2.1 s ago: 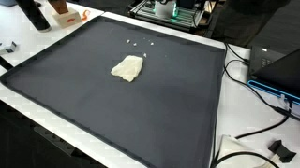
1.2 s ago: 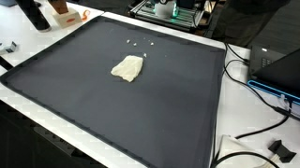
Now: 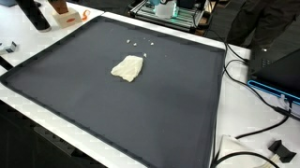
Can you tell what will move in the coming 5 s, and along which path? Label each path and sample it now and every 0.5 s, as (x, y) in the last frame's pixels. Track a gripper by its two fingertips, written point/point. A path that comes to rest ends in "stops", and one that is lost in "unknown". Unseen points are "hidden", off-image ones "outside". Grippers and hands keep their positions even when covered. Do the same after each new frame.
teal measuring scoop: (155, 0) (155, 0) (153, 0) (149, 2) (147, 9) (144, 27) (139, 42) (130, 51) (123, 55) (117, 55) (110, 55)
gripper: outside outside outside outside (135, 0)/outside (135, 23)/(142, 15) (129, 37)/(134, 30) (122, 44)/(125, 38) (116, 48)/(117, 41) (113, 48)/(113, 41) (106, 47)/(107, 41)

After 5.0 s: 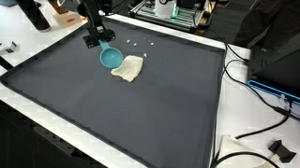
teal measuring scoop: (110, 55) (110, 51) (112, 46) (110, 39) (107, 34) (107, 30) (107, 27) (107, 24) (107, 20) (107, 16) (107, 18)
gripper: (106, 47)/(107, 41) (105, 43)/(107, 38) (105, 35)/(110, 32) (105, 27)/(112, 26) (98, 17)/(106, 20) (98, 10)/(107, 14) (99, 7)/(108, 12) (100, 7)/(108, 12) (100, 2)/(106, 11) outside/(109, 12) (107, 4)/(109, 17)

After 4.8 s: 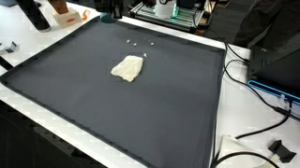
teal measuring scoop: (109, 16) (104, 21) (100, 26) (99, 32) (98, 40) (98, 48) (97, 54) (96, 54) (95, 54) (100, 54) (108, 52)
gripper: (108, 1)/(110, 15) (104, 9)/(108, 22) (101, 17)/(106, 30) (103, 22)/(109, 34) (102, 27)/(110, 39) (100, 37)/(108, 49) (100, 46)/(110, 57) (97, 44)/(108, 56) (91, 38)/(105, 49) (92, 33)/(107, 43) (99, 33)/(114, 39)

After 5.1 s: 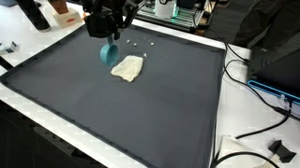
teal measuring scoop: (109, 52) (116, 47) (121, 41) (124, 36) (125, 34) (130, 37) (139, 42) (141, 42) (136, 49) (130, 56) (126, 61)
gripper: (100, 32)/(115, 39) (107, 28)/(121, 33) (111, 22)/(125, 26) (114, 17)/(128, 21) (115, 14)/(128, 18) (119, 17)/(132, 20) (125, 30)/(137, 26) (127, 35)/(136, 27) (123, 46)/(129, 38) (117, 51)/(121, 46) (116, 55)/(119, 51)

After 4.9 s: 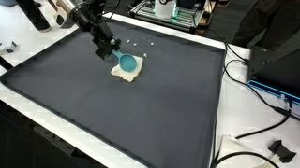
teal measuring scoop: (126, 61) (125, 64) (125, 64) (126, 65) (126, 65) (126, 65) (126, 64) (126, 64) (126, 61) (126, 53) (124, 42)
gripper: (115, 54)/(119, 51) (115, 58)/(118, 56) (115, 60)/(118, 57) (117, 60)/(120, 57) (117, 60)/(121, 57) (117, 60)/(120, 57) (116, 59)/(121, 57) (116, 59)/(120, 57) (115, 55)/(120, 53) (115, 47)/(121, 44) (112, 34)/(120, 32)

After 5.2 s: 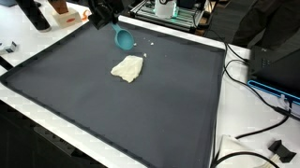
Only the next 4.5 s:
teal measuring scoop: (123, 37) (114, 26) (110, 18) (110, 17) (108, 19) (105, 28) (103, 29) (101, 18) (99, 27) (101, 37)
gripper: (110, 26)/(117, 26) (102, 8)/(110, 13) outside/(107, 4) outside/(107, 4) outside/(106, 4) (101, 12)/(105, 23) (105, 15)/(106, 27) (107, 5)/(106, 17) (103, 15)/(105, 27) (101, 25)/(105, 36)

